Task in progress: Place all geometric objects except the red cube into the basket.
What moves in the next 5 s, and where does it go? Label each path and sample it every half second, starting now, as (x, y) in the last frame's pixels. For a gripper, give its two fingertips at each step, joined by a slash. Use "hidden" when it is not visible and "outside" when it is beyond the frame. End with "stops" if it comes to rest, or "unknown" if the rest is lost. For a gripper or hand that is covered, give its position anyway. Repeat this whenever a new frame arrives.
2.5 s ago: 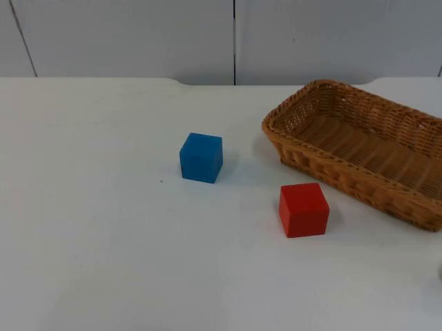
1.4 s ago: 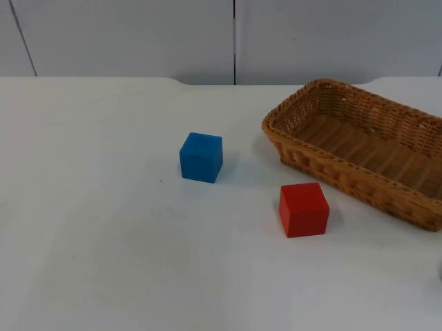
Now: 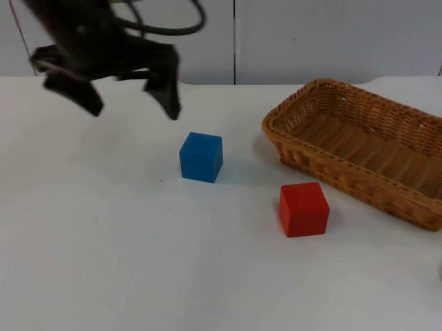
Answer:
blue cube: (201, 157) (201, 157) (201, 157) (195, 116) (190, 74) (245, 92) (300, 111) (355, 130) (357, 136) (360, 141) (360, 141)
left gripper: (97, 115)/(174, 119) (160, 126)/(229, 133) (165, 161)/(231, 166) (167, 119)/(223, 127) (169, 77)/(215, 88) (224, 94)/(267, 107) (279, 112)/(320, 127) (334, 130)/(372, 147) (318, 123)/(371, 146) (301, 117)/(369, 146) (286, 113)/(359, 141)

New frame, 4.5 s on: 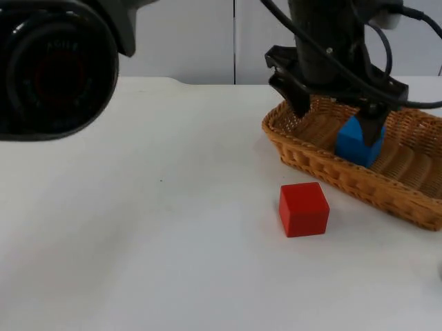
left gripper: (301, 117)/(369, 146) (286, 113)/(359, 141) (230, 132)/(302, 167) (51, 158)/(139, 178) outside outside outside outside outside outside outside
right gripper: outside outside outside outside outside outside outside outside (439, 279)/(441, 259) (417, 295)/(441, 270) (441, 294)/(441, 278)

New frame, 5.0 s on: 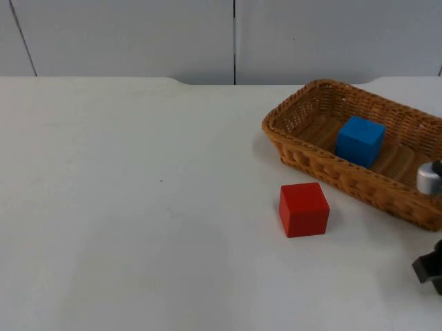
green ball: hidden hidden hidden hidden hidden hidden (427, 152) (439, 150) (436, 149) stops
right gripper: (441, 294)/(441, 278) (441, 281)/(441, 264) outside outside outside outside (416, 111)/(441, 108) outside outside outside outside

